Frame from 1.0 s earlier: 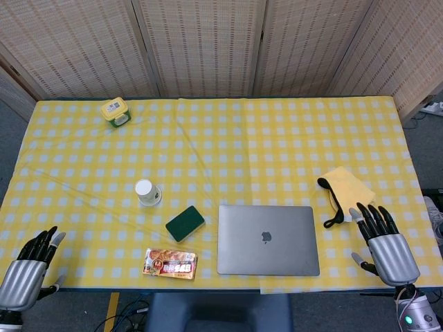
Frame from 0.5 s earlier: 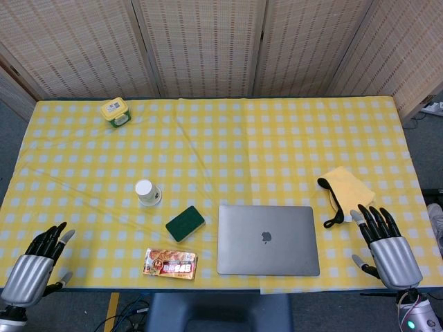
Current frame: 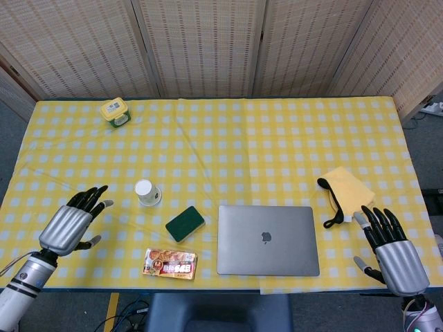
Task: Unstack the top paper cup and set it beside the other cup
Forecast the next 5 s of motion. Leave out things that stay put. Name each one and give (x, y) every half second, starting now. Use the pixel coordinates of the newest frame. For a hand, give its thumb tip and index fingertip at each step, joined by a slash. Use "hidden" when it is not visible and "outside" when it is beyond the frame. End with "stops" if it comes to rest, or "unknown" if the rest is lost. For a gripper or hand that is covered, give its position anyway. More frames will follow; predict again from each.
white paper cup: (147, 192) (147, 192) (147, 192) (147, 192) (147, 192) (147, 194) (147, 194) (151, 197) (156, 188) (134, 179) (113, 182)
left robot hand: (100, 237)/(112, 202) (120, 215)/(135, 183) (138, 203)/(153, 175) (140, 200)/(155, 173) (136, 200)/(150, 174) (137, 200)/(149, 177) (138, 200)/(149, 179) (142, 202)/(154, 181) (145, 196)/(159, 174) (123, 188)/(133, 167) (102, 191)/(109, 168)
right robot hand: (355, 258)/(355, 213) (359, 250)/(361, 204) (363, 243)/(367, 197) (363, 241)/(368, 195) (364, 241)/(369, 194) (365, 241)/(371, 195) (364, 241)/(370, 195) (366, 244)/(373, 198) (368, 246)/(374, 199) (362, 246)/(367, 201) (359, 248)/(361, 203)

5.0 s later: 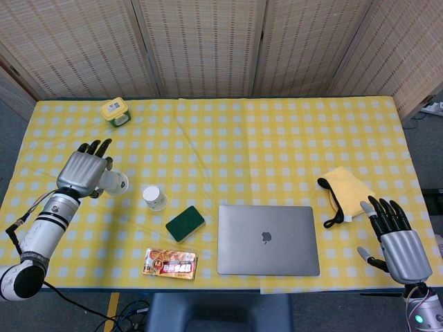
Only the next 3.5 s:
white paper cup: (113, 182) (113, 194) (119, 196) stops
left robot hand: (102, 191)/(109, 168) (103, 201)/(109, 179) (109, 202)/(116, 182) (109, 203)/(117, 183) (110, 202)/(122, 172) (98, 215)/(109, 173) (58, 252)/(53, 206) (33, 275)/(19, 233)
right robot hand: (359, 248)/(361, 203) (357, 248)/(360, 202) (359, 248)/(362, 203) (360, 249)/(363, 203) (360, 250)/(364, 204) (361, 253)/(365, 207) (359, 255)/(362, 208) (356, 258)/(358, 212)

